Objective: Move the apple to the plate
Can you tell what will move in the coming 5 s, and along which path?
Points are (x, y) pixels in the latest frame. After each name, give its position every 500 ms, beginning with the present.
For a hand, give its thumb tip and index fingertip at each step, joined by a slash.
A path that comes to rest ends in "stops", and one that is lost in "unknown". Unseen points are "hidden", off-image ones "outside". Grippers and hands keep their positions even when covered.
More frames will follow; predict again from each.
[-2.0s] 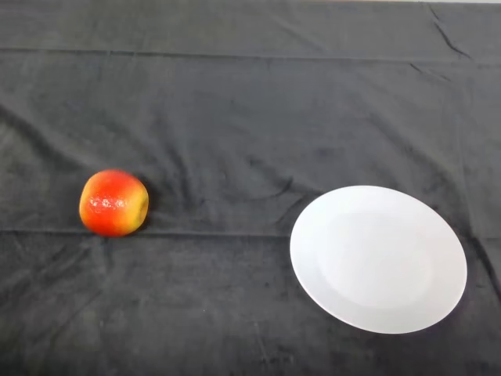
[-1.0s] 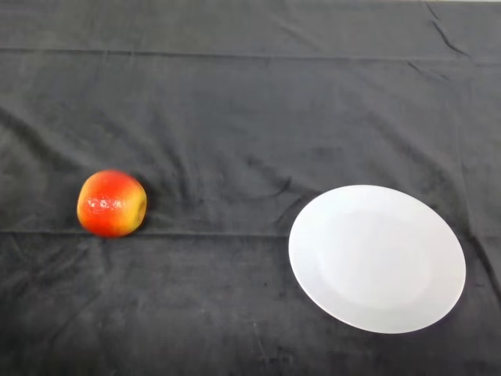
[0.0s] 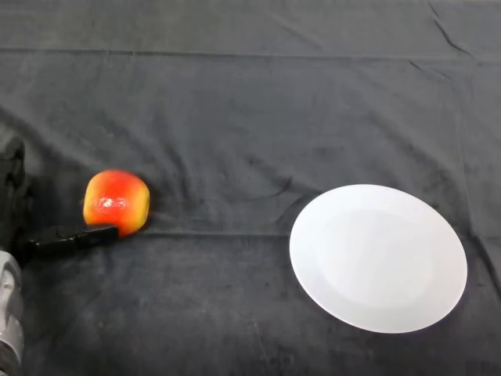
red and yellow apple: (117, 203) (117, 202) (142, 209) (164, 210) (254, 208) (301, 211) (355, 237) (369, 261) (408, 244) (397, 234) (354, 238)
black robot hand: (116, 232)/(17, 139) (149, 248)/(71, 135) (171, 248)/(160, 168) (190, 250)/(187, 171) (274, 254)/(286, 169) (312, 259)/(342, 171) (355, 288)/(410, 207) (363, 310)/(425, 237) (369, 303)/(433, 187) (367, 301)/(433, 176) (344, 291)/(409, 160)

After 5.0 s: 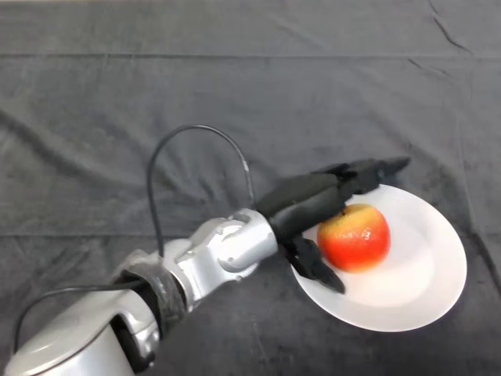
red and yellow apple: (354, 238) (350, 223) (353, 231) (355, 228) (350, 230) (357, 230) stops
black robot hand: (344, 291)/(409, 160) (299, 271)/(359, 117) (238, 247)/(254, 78) (180, 222)/(142, 52) (117, 208)/(32, 56) (53, 198)/(0, 82) (2, 201)/(0, 102) outside outside outside outside

